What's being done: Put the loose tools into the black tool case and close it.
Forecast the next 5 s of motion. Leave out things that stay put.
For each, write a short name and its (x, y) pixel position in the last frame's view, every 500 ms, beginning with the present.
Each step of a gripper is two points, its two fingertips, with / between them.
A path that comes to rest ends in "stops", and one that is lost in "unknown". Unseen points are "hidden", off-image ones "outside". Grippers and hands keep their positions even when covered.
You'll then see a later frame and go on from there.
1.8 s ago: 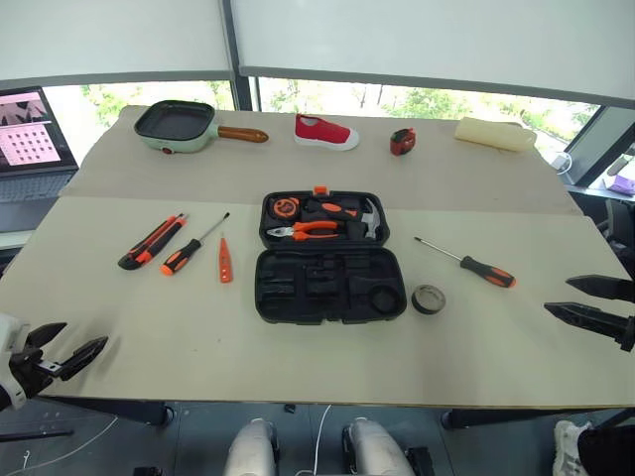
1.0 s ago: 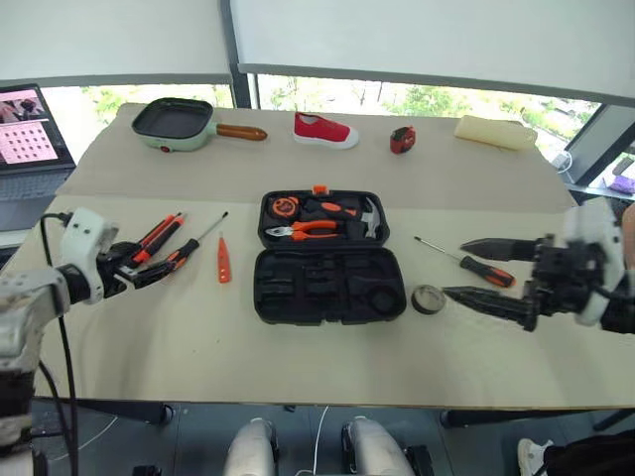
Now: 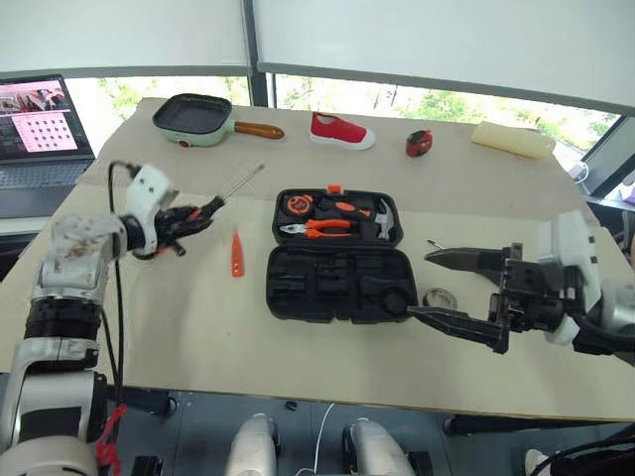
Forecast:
black and orange screwdriver: (217, 201) (312, 255) (316, 255) (321, 256) (323, 257) (327, 259) (319, 257) stops
black and orange screwdriver: (475, 265) (475, 265) (475, 265) (475, 265) (475, 265) (475, 265) (475, 265) (475, 265) (471, 251) (436, 203) (398, 228)
left gripper: (202, 209)/(212, 220) (294, 251)/(292, 261) (302, 252)/(300, 262) (307, 254)/(305, 262) (320, 255)/(318, 260) (326, 255)/(324, 260) (302, 229)/(301, 264) (302, 257)/(296, 304) (296, 262)/(292, 309) (284, 264)/(281, 309) (278, 261)/(277, 306)
right gripper: (424, 257)/(406, 309) (468, 267)/(442, 303) (466, 266)/(439, 303) (463, 264)/(434, 302) (462, 262)/(434, 300) (462, 264)/(434, 301) (562, 283)/(522, 309) (529, 263)/(496, 287) (501, 251)/(479, 268) (456, 210)/(443, 225) (420, 228)/(412, 245)

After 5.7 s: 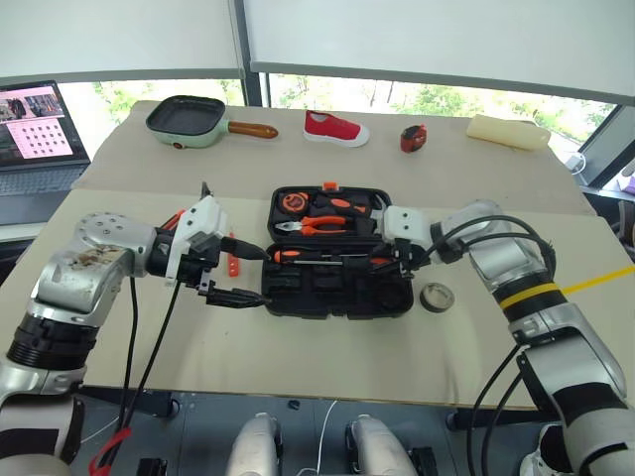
orange voltage tester pen: (233, 256) (233, 256) (233, 256) (233, 256) (233, 256) (233, 256) (233, 256) (233, 256) (233, 256) (229, 253) (218, 247)
left gripper: (271, 258)/(272, 300) (275, 257)/(277, 299) (275, 255)/(276, 298) (275, 254)/(276, 297) (273, 252)/(275, 295) (248, 252)/(257, 290) (184, 264)/(211, 288) (170, 260)/(201, 276) (217, 230)/(239, 250) (225, 234)/(243, 251) (216, 241)/(223, 249)
right gripper: (369, 254)/(370, 272) (375, 252)/(377, 269) (364, 255)/(365, 268) (350, 258)/(349, 267) (345, 261)/(346, 269) (355, 246)/(354, 255) (374, 226)/(367, 254) (374, 237)/(363, 286) (369, 247)/(352, 294) (368, 253)/(349, 303) (376, 262)/(358, 313)

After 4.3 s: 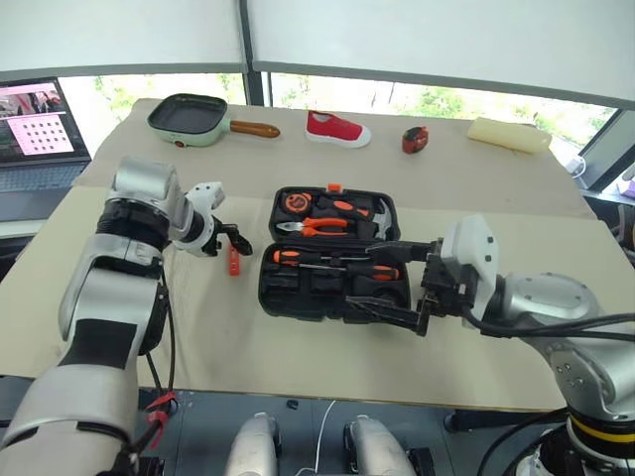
orange voltage tester pen: (233, 256) (223, 249) (228, 237) (302, 261) (304, 270) (305, 276) (306, 278) stops
left gripper: (228, 231)/(251, 252) (220, 238)/(231, 250) (223, 232)/(229, 242) (295, 254)/(296, 264) (298, 263)/(296, 273) (300, 270)/(299, 280) (301, 273)/(299, 283) (279, 241)/(277, 267) (292, 254)/(290, 270) (306, 267)/(303, 274) (311, 271)/(308, 275)
right gripper: (365, 250)/(345, 298) (373, 258)/(355, 309) (389, 277)/(372, 325) (390, 283)/(370, 328) (392, 277)/(370, 322) (393, 273)/(369, 316) (390, 271)/(365, 312) (393, 272)/(368, 311) (394, 268)/(369, 307) (395, 264)/(371, 303) (395, 263)/(371, 302)

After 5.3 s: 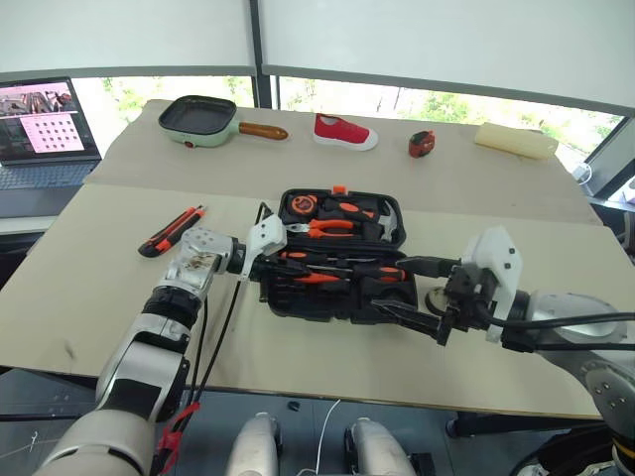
orange and black utility knife: (165, 235) (165, 235) (165, 235) (165, 235) (170, 233) (214, 249) (304, 293) (315, 296) (316, 299) (318, 303) (320, 303)
left gripper: (312, 271)/(309, 275) (261, 229)/(266, 258) (183, 223)/(206, 254) (136, 219)/(169, 240) (164, 237)/(185, 248) (202, 254)/(213, 262) (277, 293)/(282, 307) (287, 292)/(289, 303) (287, 289)/(287, 298) (287, 285)/(285, 292) (292, 286)/(290, 291)
right gripper: (395, 263)/(371, 302) (453, 293)/(424, 325) (417, 269)/(395, 309) (372, 252)/(358, 302) (381, 260)/(364, 314) (393, 266)/(375, 316) (401, 281)/(381, 326) (402, 269)/(375, 311) stops

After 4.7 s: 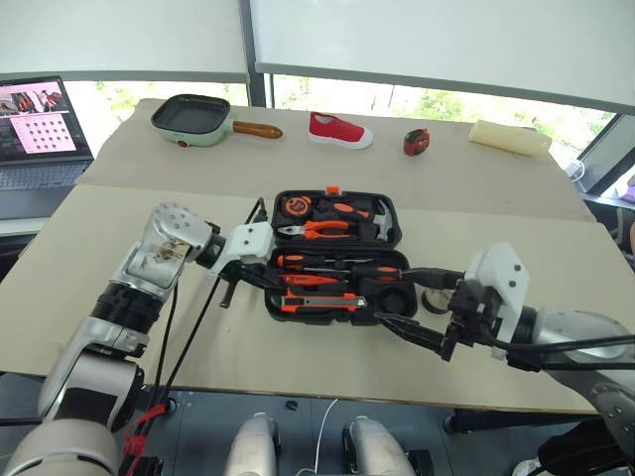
left gripper: (287, 285)/(285, 291) (296, 286)/(293, 292) (305, 288)/(302, 293) (324, 293)/(321, 296) (328, 297)/(325, 301) (327, 296)/(324, 300) (323, 295)/(320, 300) (320, 294)/(317, 298) (314, 300)/(311, 304) (316, 295)/(312, 300) (311, 264)/(308, 291)
right gripper: (400, 274)/(373, 314) (402, 273)/(375, 313) (403, 273)/(377, 312) (404, 275)/(378, 313) (406, 279)/(379, 316) (406, 281)/(379, 317) (406, 281)/(379, 318) (406, 283)/(379, 319) (406, 283)/(380, 319) (420, 293)/(391, 327) (488, 314)/(453, 344)

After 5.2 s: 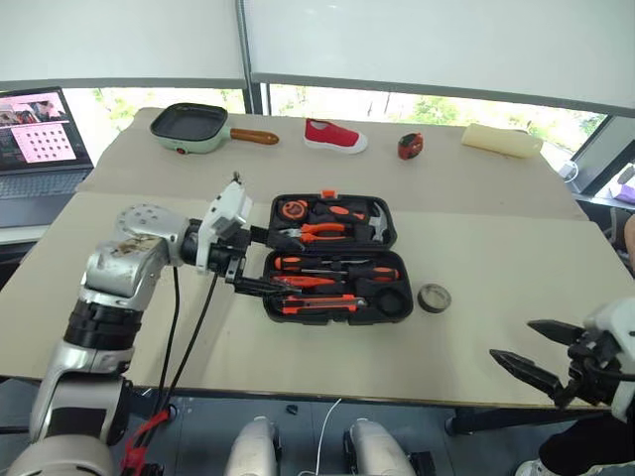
black and orange screwdriver: (324, 262) (324, 262) (324, 262) (325, 262) (327, 263) (328, 264) (328, 264) (328, 266) (326, 270) (320, 295) (319, 299)
black and orange screwdriver: (354, 273) (354, 273) (354, 273) (355, 273) (356, 274) (357, 276) (357, 276) (356, 278) (355, 283) (350, 309) (349, 314)
orange voltage tester pen: (309, 281) (309, 281) (309, 281) (309, 281) (310, 282) (311, 283) (311, 283) (310, 285) (309, 290) (299, 317) (298, 322)
orange and black utility knife: (320, 303) (320, 303) (320, 303) (321, 304) (322, 305) (322, 306) (322, 306) (321, 309) (319, 313) (311, 345) (310, 351)
roll of black tape: (436, 299) (436, 299) (438, 294) (426, 290) (412, 299) (399, 308) (399, 308) (398, 311) (398, 315) (394, 348) (393, 354)
black tool case: (340, 260) (340, 260) (340, 260) (341, 260) (341, 261) (342, 262) (342, 262) (342, 264) (340, 268) (334, 293) (332, 298)
left gripper: (305, 248)/(302, 290) (305, 273)/(300, 323) (306, 263)/(301, 314) (304, 261)/(296, 311) (302, 262)/(296, 311) (299, 263)/(295, 311) (276, 250)/(281, 293) (262, 261)/(265, 284) (264, 282)/(263, 289) (253, 311)/(251, 318) (229, 282)/(238, 295)
right gripper: (527, 323)/(489, 351) (451, 294)/(425, 322) (432, 293)/(418, 307) (420, 286)/(410, 299) (410, 291)/(397, 316) (400, 296)/(384, 333) (416, 276)/(400, 300) (421, 272)/(414, 284) (416, 279)/(414, 285) (416, 317)/(415, 326) (447, 286)/(437, 296)

